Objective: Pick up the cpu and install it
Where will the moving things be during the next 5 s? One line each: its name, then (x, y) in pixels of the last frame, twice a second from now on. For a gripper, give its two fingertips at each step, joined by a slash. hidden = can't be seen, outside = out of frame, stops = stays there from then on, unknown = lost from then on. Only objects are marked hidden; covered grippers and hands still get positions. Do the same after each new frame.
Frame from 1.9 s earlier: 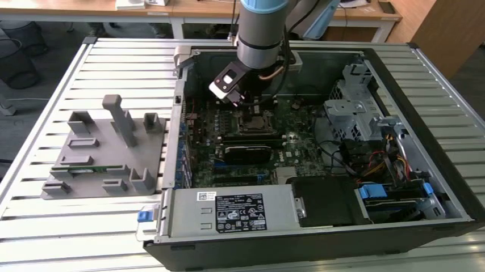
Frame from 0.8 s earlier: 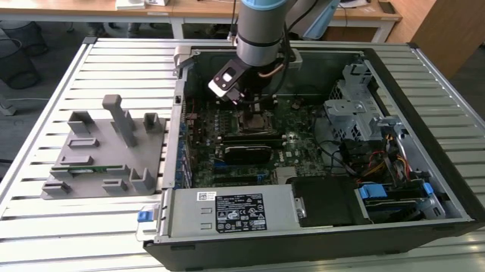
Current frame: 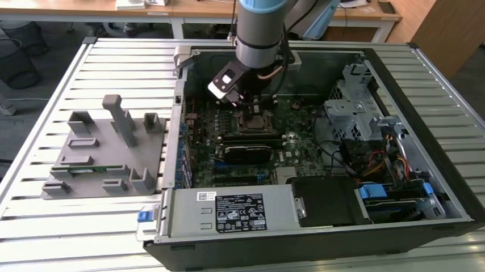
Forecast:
gripper: (247, 121)/(247, 120) (247, 121)/(247, 121) (250, 121)/(250, 121) (250, 119)/(250, 119) (251, 118)/(251, 117) (253, 118)/(253, 117) (256, 118)/(256, 117) (256, 117)/(256, 117) (257, 116)/(257, 116) (257, 114)/(257, 113) (258, 110)/(258, 109)

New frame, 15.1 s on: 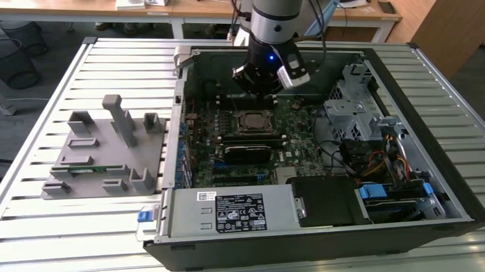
gripper: (257, 106)/(257, 106) (253, 107)/(253, 107) (246, 107)/(246, 107) (241, 107)/(240, 107) (236, 107)/(235, 107) (232, 107)/(231, 107) (228, 107)/(227, 107) (226, 107)/(226, 107) (225, 105)/(225, 105) (225, 102)/(224, 102) (225, 100)/(224, 100)

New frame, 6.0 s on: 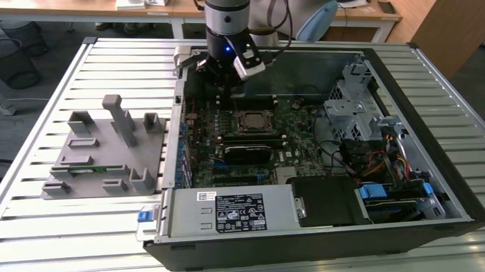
thin metal CPU socket lever: (235, 104) (239, 105) (242, 105) (246, 106) stops
gripper: (228, 99)/(227, 99) (234, 99)/(234, 99) (242, 99)/(241, 99) (244, 98)/(243, 98) (244, 96)/(243, 96) (245, 98)/(245, 98) (247, 99)/(247, 99) (249, 100)/(248, 100) stops

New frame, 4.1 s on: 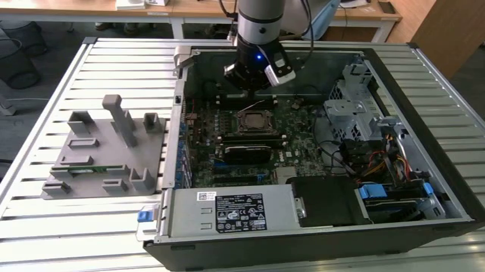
gripper: (250, 101)/(249, 101) (250, 102)/(249, 102) (251, 102)/(250, 102) (252, 103)/(252, 103) (254, 104)/(253, 104) (254, 104)/(254, 104) (255, 105)/(254, 105) (256, 105)/(255, 105) stops

